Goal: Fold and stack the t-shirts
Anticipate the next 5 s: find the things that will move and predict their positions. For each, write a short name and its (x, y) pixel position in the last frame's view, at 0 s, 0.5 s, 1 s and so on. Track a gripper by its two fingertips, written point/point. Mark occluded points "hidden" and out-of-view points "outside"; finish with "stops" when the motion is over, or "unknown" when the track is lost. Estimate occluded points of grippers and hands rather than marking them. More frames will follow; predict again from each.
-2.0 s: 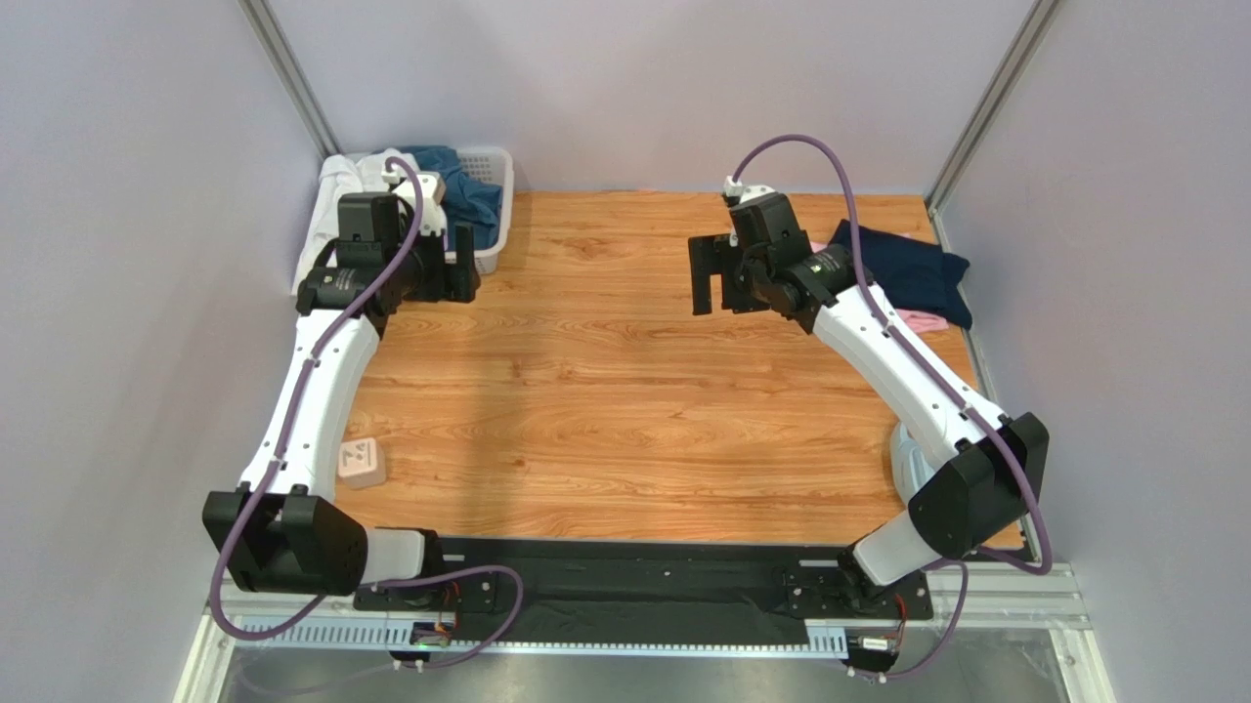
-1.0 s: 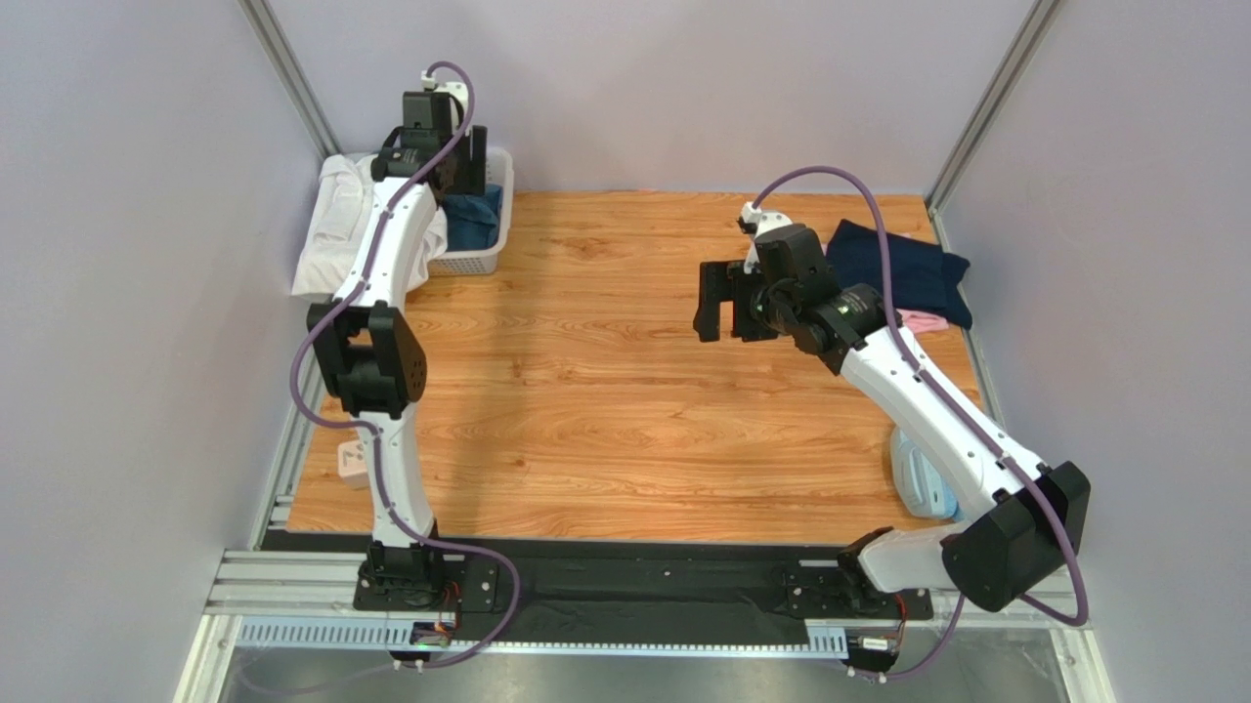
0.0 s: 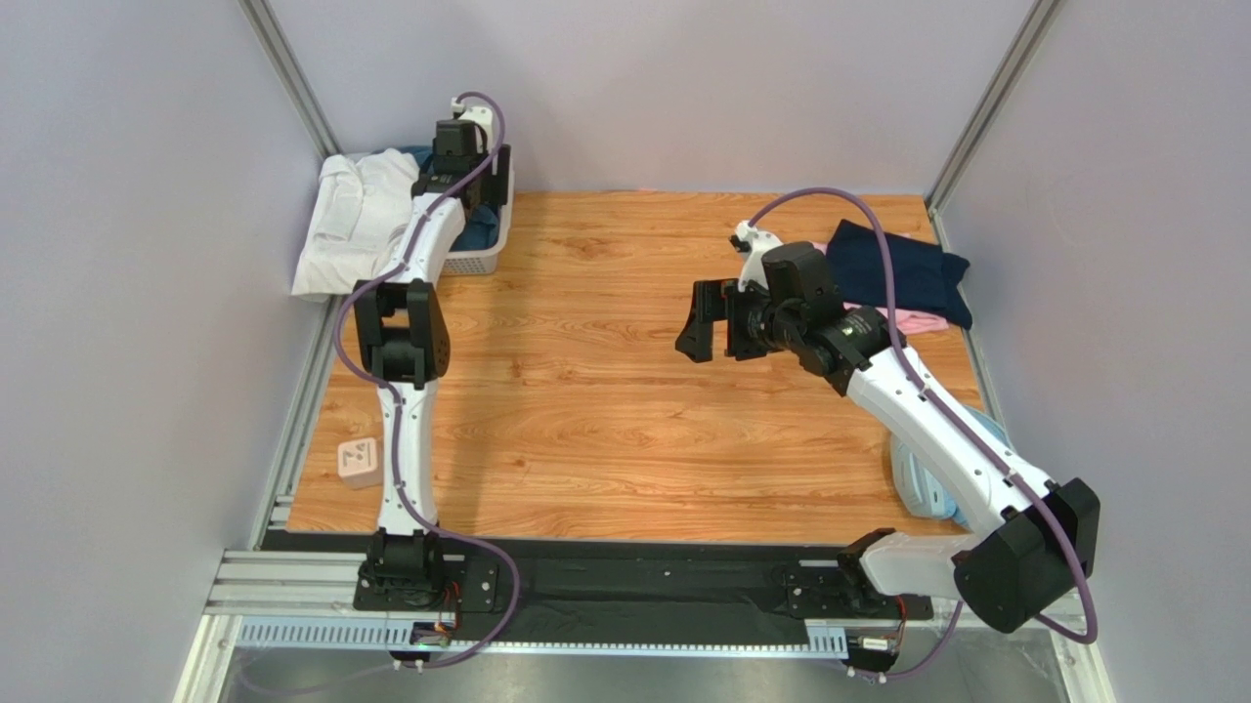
blue t-shirt: (453, 195) (453, 195) (488, 111) (506, 187) (582, 259) (654, 341) (582, 338) (510, 282) (583, 385) (625, 418) (625, 418)
robot's left gripper: (457, 186)/(498, 189) (480, 196)/(480, 196) (465, 36)/(465, 36) (459, 48)/(459, 48) (575, 177)/(575, 177) (667, 206)/(667, 206) (539, 267)/(539, 267) (450, 109)/(450, 109) (633, 310)/(648, 328) (571, 265)/(617, 299) (518, 321)/(562, 338)
robot's right gripper: (678, 345)/(729, 338) (684, 356)/(733, 349) (676, 376)/(723, 368) (680, 380)/(726, 369) (707, 356)/(757, 344) (747, 347)/(802, 339) (746, 344)/(801, 337) (745, 344)/(800, 337) (744, 345)/(798, 338) (739, 344)/(793, 338) (698, 387)/(749, 385)

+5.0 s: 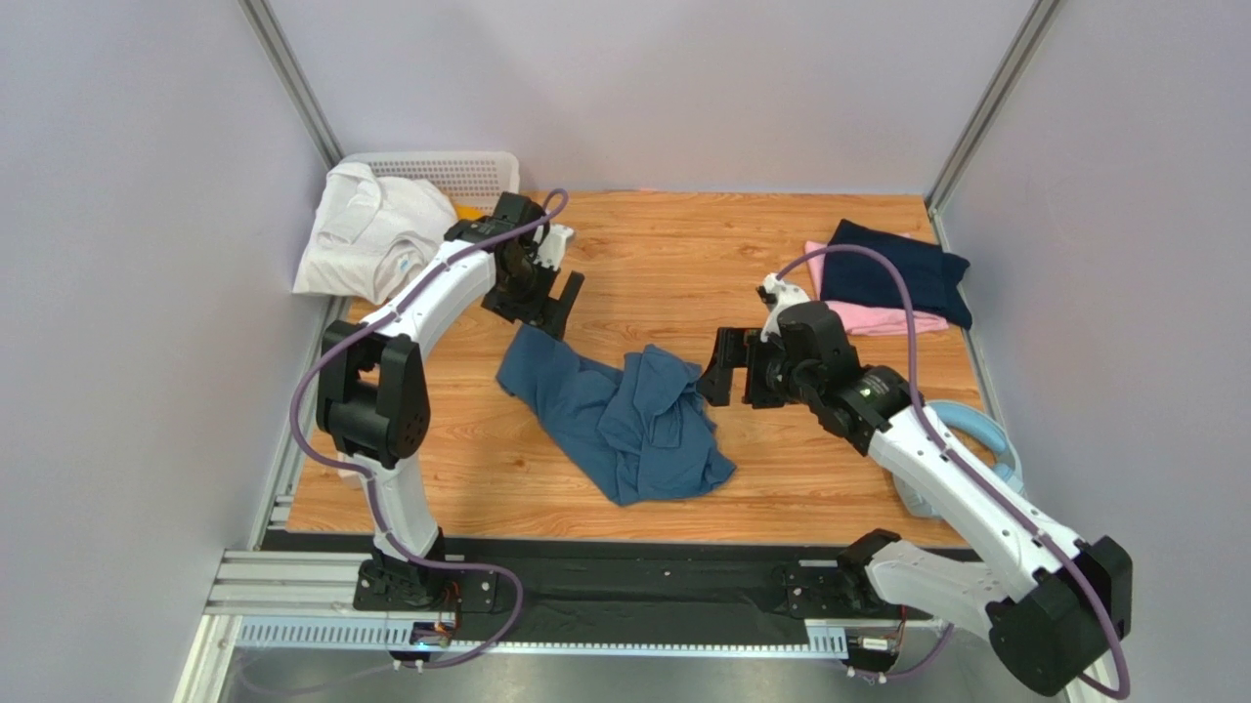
blue t-shirt: (625, 418) (625, 418) (625, 418) (625, 416) (625, 405) (626, 313) (633, 353) (633, 345) (625, 408) (652, 532) (676, 500)
robot's left gripper: (518, 321)/(562, 338) (517, 340)/(560, 353) (519, 339)/(559, 352) (528, 347)/(542, 351) (535, 303)/(535, 303) (514, 222)/(514, 222) (489, 270)/(489, 270) (483, 262)/(483, 262) (445, 283)/(445, 283) (492, 349)/(492, 349) (544, 397)/(544, 397)
robot's right gripper: (698, 387)/(749, 385) (669, 390)/(709, 390) (657, 369)/(685, 370) (665, 374)/(669, 374) (676, 334)/(676, 334) (720, 214)/(720, 214) (755, 302)/(755, 302) (776, 330)/(776, 330) (822, 398)/(822, 398) (768, 389)/(768, 389) (804, 344)/(804, 344)

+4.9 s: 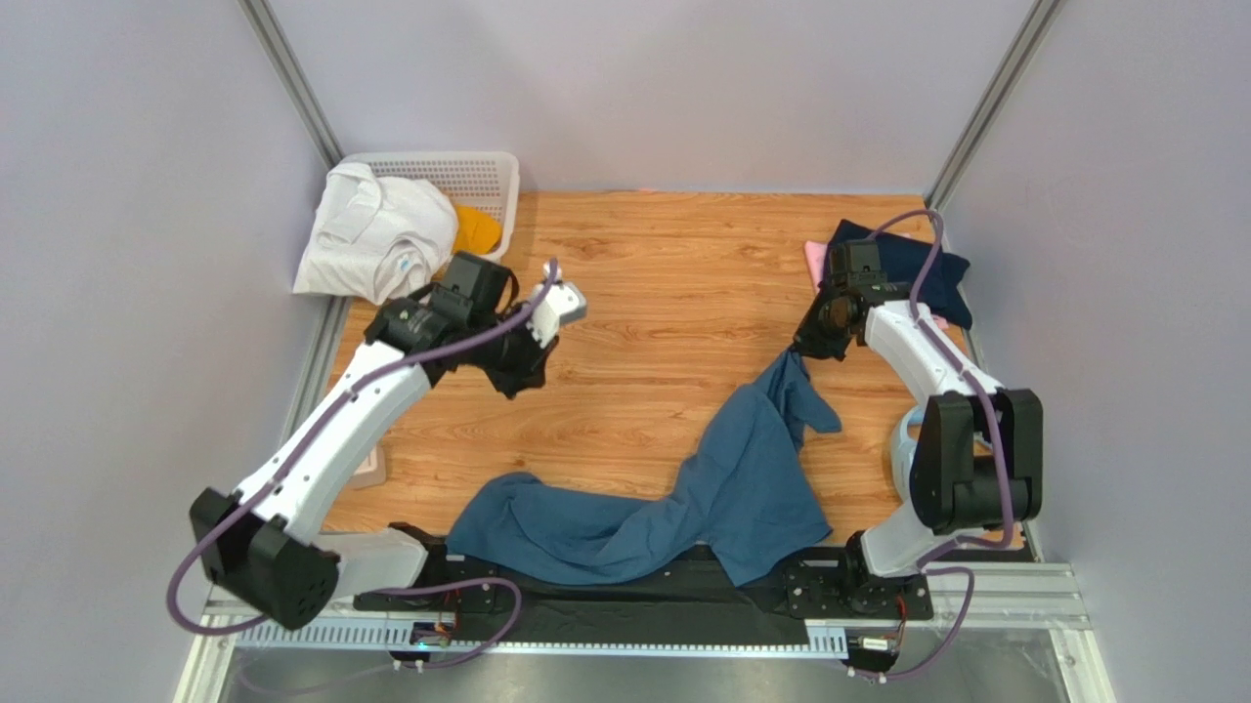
blue t-shirt: (674, 504) (690, 467) (696, 453) (696, 453) (649, 384) stops
robot's left gripper: (542, 382)/(542, 382) (520, 437)/(533, 464) (537, 453)/(550, 482) (549, 470)/(549, 470) (492, 349)/(492, 349) (463, 334)/(498, 368) (458, 393)/(488, 426) (452, 389)/(483, 419) (442, 394)/(474, 420) (413, 382)/(449, 404) (420, 391)/(452, 409)
robot's right gripper: (797, 350)/(797, 350) (837, 318)/(837, 318) (824, 335)/(824, 335) (824, 325)/(824, 325) (825, 323)/(825, 323) (812, 309)/(848, 334) (761, 411)/(788, 424) (730, 449)/(755, 459) (728, 459)/(753, 468) (723, 456)/(747, 464) (726, 455)/(742, 461)

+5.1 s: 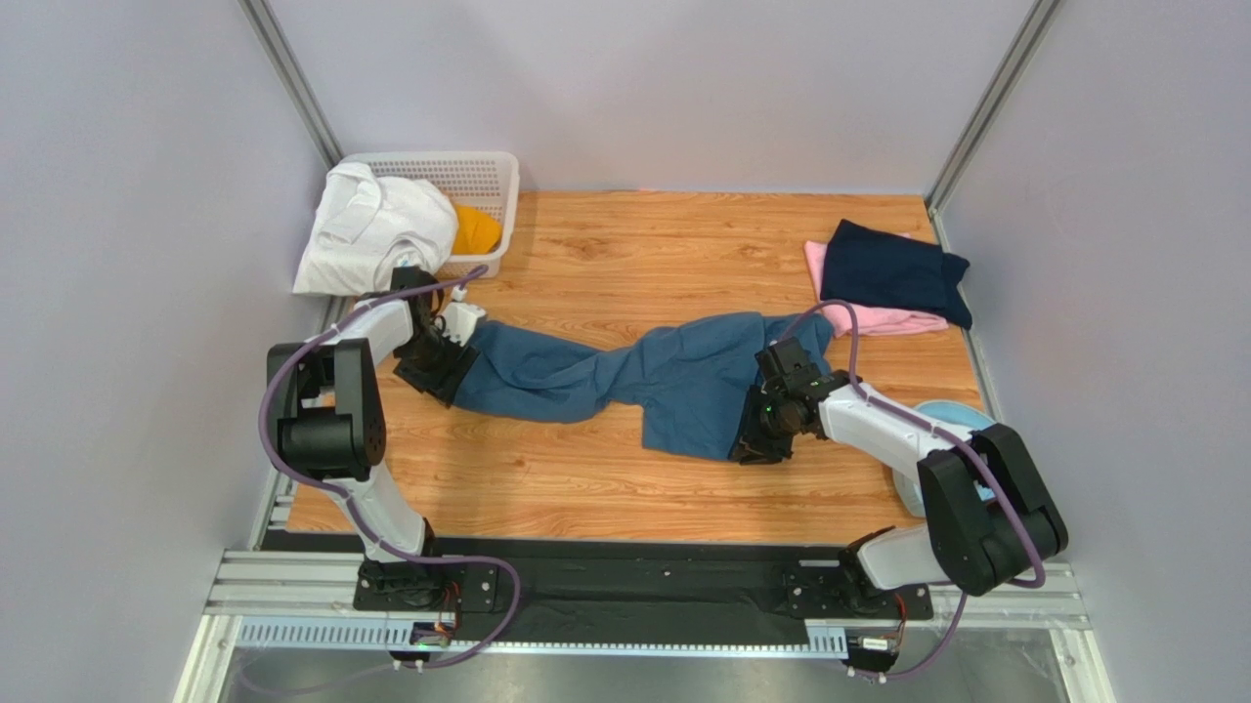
blue t-shirt: (641, 379) (641, 379) (643, 375) (643, 376) (643, 377) (643, 377) (640, 372) (624, 371) (646, 420) (620, 440) (608, 374)
robot's left gripper: (424, 391)/(449, 405) (436, 393)/(436, 393) (434, 378)/(439, 382) (423, 376)/(436, 383) (412, 375)/(434, 386) (428, 379)/(428, 379) (432, 355)/(432, 355) (396, 268)/(396, 268) (340, 266)/(340, 266) (345, 273)/(345, 273) (366, 247)/(366, 247)
robot's right gripper: (730, 456)/(740, 460) (736, 458)/(736, 458) (742, 439)/(742, 439) (745, 447)/(745, 447) (747, 452)/(747, 452) (747, 453)/(747, 453) (753, 427)/(753, 427) (831, 355)/(831, 355) (1000, 430)/(1000, 430) (924, 324)/(924, 324) (833, 183)/(833, 183)

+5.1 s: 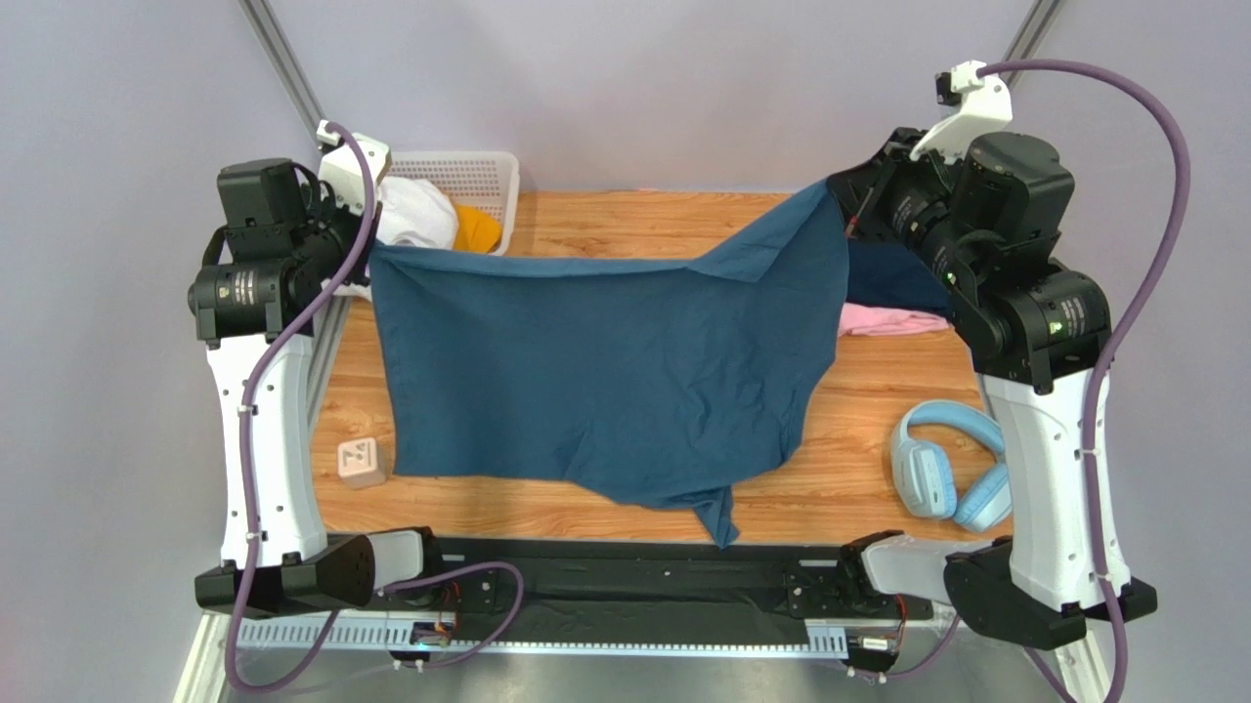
blue t-shirt: (606, 363) (643, 284) (662, 202) (674, 175) (657, 298) (639, 343) (629, 350) (629, 350) (626, 358) (625, 364) (625, 369)
robot's left gripper: (367, 243)/(367, 243) (374, 149)/(374, 149) (423, 96)/(423, 96) (403, 97)/(403, 97) (439, 319)/(439, 319) (427, 329)/(463, 361) (486, 302)/(519, 332) (501, 315)/(532, 341) (494, 338)/(524, 362) (488, 371)/(514, 397) (489, 379)/(514, 405)
robot's right gripper: (839, 179)/(839, 179) (876, 127)/(876, 127) outside (957, 16)/(957, 16) (792, 416)/(804, 429) (796, 382)/(810, 395) (743, 339)/(751, 346) (740, 362)/(748, 368) (744, 396)/(749, 399) (759, 437)/(764, 440) (737, 352)/(743, 356)

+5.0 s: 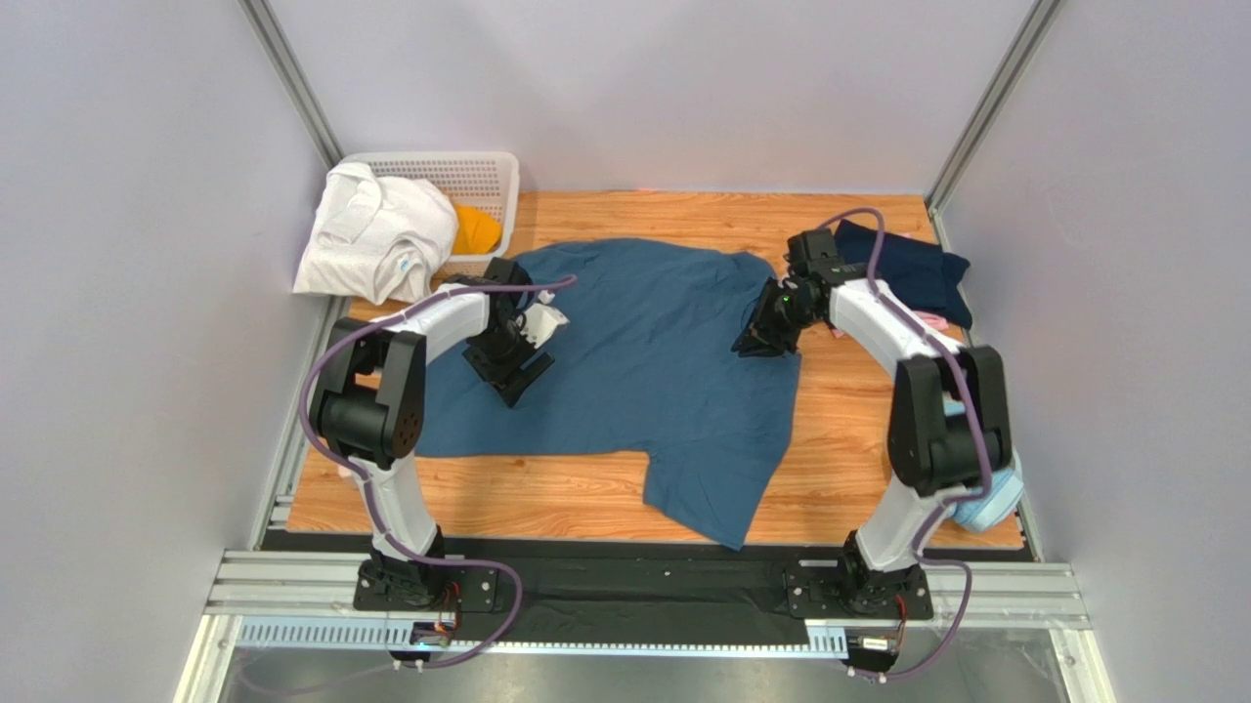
blue t-shirt: (625, 369) (627, 374) (631, 394) (633, 418) stops
robot's left gripper: (489, 379)/(514, 405) (490, 359)/(517, 384) (488, 377)/(513, 402) (482, 427)/(503, 452) (459, 299)/(489, 318) (448, 341)/(477, 356) (440, 348)/(474, 369) (438, 449)/(465, 472) (438, 452)/(465, 476) (433, 446)/(461, 471) (432, 445)/(457, 467)
robot's right gripper: (734, 350)/(740, 354) (733, 382)/(739, 385) (750, 424)/(755, 426) (761, 442)/(767, 444) (746, 246)/(769, 257) (769, 302)/(789, 313) (756, 387)/(784, 398) (728, 524)/(765, 527) (745, 573)/(781, 578) (732, 573)/(764, 575) (744, 584)/(751, 585)

